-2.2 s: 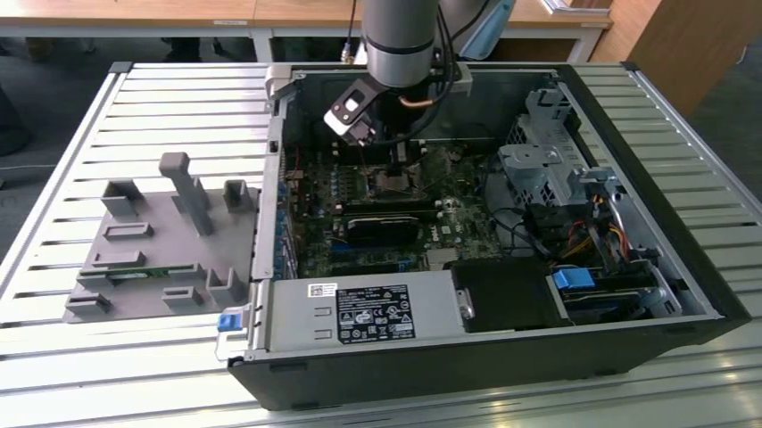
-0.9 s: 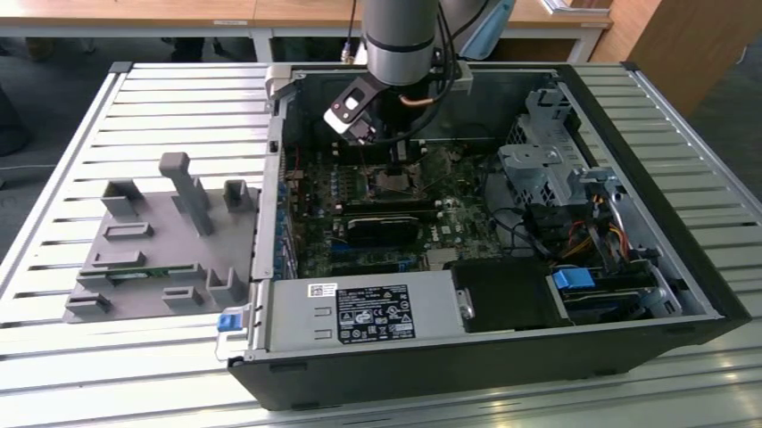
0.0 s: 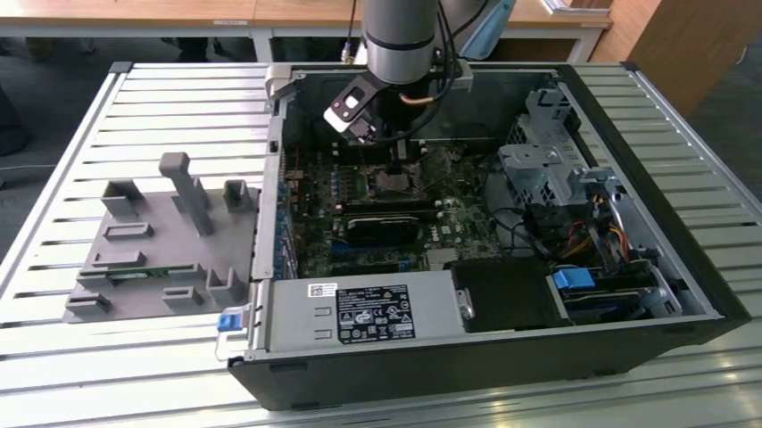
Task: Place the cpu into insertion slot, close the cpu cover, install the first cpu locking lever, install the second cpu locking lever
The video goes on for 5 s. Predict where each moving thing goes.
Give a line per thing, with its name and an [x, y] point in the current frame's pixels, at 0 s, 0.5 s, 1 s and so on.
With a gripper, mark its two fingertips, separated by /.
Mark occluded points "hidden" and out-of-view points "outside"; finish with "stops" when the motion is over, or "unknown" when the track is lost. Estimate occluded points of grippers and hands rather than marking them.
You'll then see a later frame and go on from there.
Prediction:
gripper: [393, 177]/[393, 176] [393, 176]/[393, 176] [394, 175]/[394, 174] [394, 174]/[394, 174] [394, 172]/[394, 172] [394, 169]/[394, 169] [395, 165]/[395, 165] [396, 159]/[396, 158] stops

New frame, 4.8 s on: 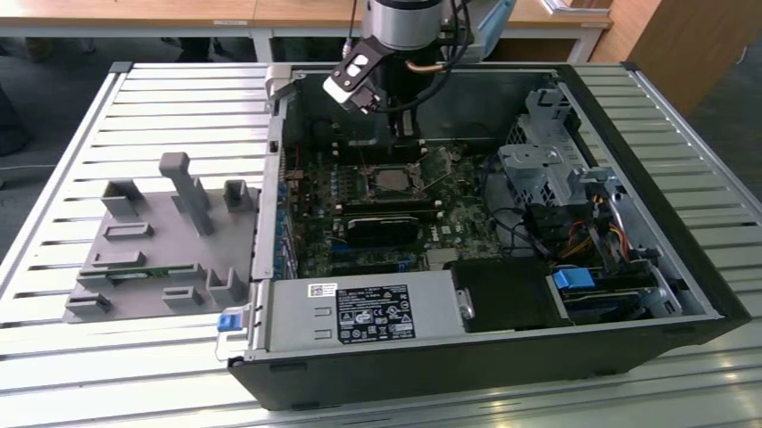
gripper: [398, 159]/[397, 158] [405, 158]/[405, 158] [407, 155]/[407, 154] [411, 154]/[411, 154] [416, 154]/[416, 154] [419, 154]/[419, 154] [423, 154]/[423, 153] [429, 153]/[429, 153] [434, 154]/[434, 153] [439, 156]/[439, 156] [445, 156]/[445, 156]

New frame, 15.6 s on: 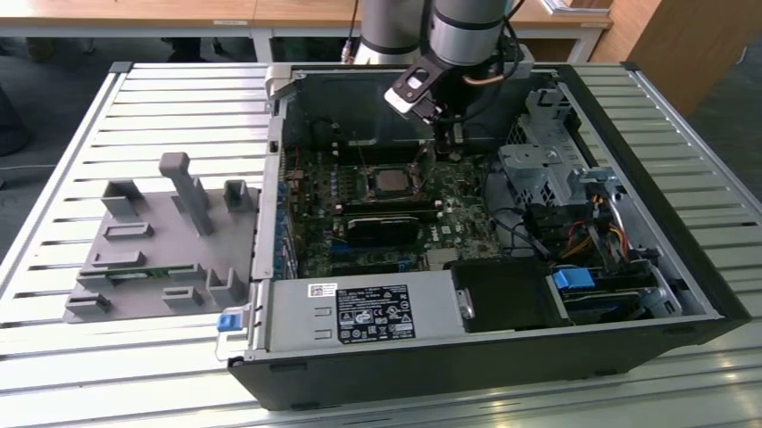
metal CPU locking lever: [426, 168] [425, 168] [424, 167] [423, 166] [420, 166] [416, 166] [413, 166] [411, 166] [406, 168] [401, 170] [398, 172]
gripper: [438, 164]/[438, 163] [436, 164]/[436, 163] [435, 164]/[435, 163] [433, 164]/[433, 164] [429, 164]/[429, 164] [423, 165]/[423, 165] [418, 167]/[418, 167] [415, 170]/[415, 169] [405, 170]/[405, 170] [400, 171]/[400, 171] [394, 173]/[394, 173]

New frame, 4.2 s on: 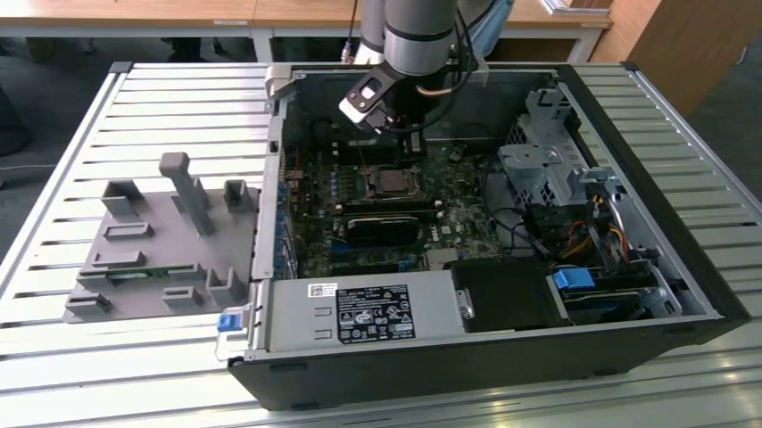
metal CPU locking lever: [404, 169] [400, 171] [397, 173] [395, 176] [393, 178] stops
gripper: [403, 171]/[403, 170] [398, 172]/[397, 172] [393, 174]/[393, 174] [390, 176]/[390, 176] [386, 178]/[386, 178] [382, 179]/[382, 179] [380, 182]/[380, 182] [380, 184]/[380, 183] [381, 183]/[381, 182] [381, 179]/[381, 179] [385, 179]/[385, 179]

